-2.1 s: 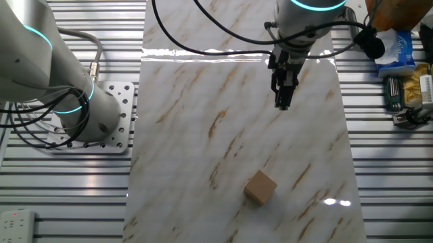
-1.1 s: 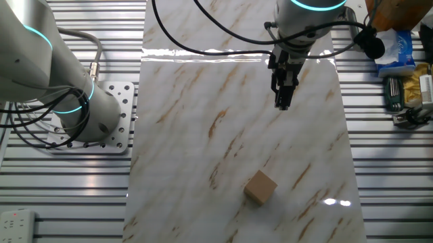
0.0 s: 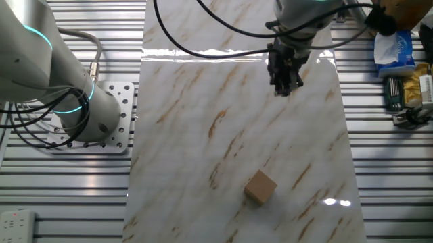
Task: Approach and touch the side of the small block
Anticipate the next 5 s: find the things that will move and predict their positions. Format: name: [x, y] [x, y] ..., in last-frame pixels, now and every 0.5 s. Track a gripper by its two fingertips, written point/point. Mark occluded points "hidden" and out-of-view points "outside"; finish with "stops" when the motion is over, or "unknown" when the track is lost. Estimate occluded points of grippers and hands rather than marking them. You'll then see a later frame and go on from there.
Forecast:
gripper: [273, 83]/[278, 94] [276, 89]/[276, 89] [276, 89]/[276, 89] [276, 90]/[276, 90] [283, 89]/[283, 89] [297, 86]/[297, 86] [303, 87]/[303, 87] [305, 88]/[305, 88] [304, 90]/[304, 90] [302, 91]/[302, 91] [300, 92]/[300, 92]

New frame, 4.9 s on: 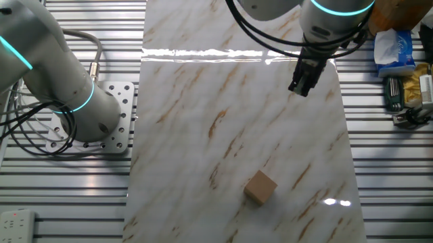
gripper: [300, 91]/[300, 91] [300, 93]/[300, 93] [296, 97]/[296, 97] [295, 101]/[295, 101] [295, 101]/[295, 101] [295, 102]/[295, 102] [292, 109]/[292, 109] [280, 134]/[280, 134] [272, 145]/[272, 145] [278, 146]/[278, 146] [281, 147]/[281, 147]

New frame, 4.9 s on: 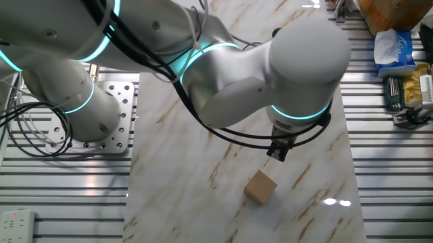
gripper: [282, 146]/[282, 146] [282, 147]/[282, 147] [282, 147]/[282, 147] [282, 146]/[282, 146] [282, 146]/[282, 146] [282, 147]/[282, 147] [282, 148]/[282, 148] [281, 154]/[281, 154] [282, 160]/[282, 160] [274, 165]/[274, 165] [273, 165]/[273, 165]

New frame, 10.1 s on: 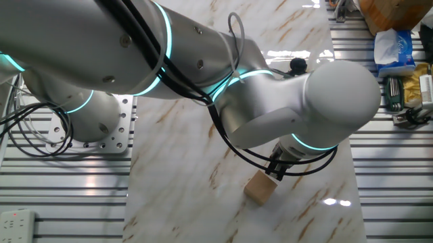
gripper: [275, 164]/[275, 164] [274, 165]/[274, 165] [273, 166]/[273, 166] [273, 168]/[273, 168] [272, 169]/[272, 169] [271, 170]/[271, 170] stops

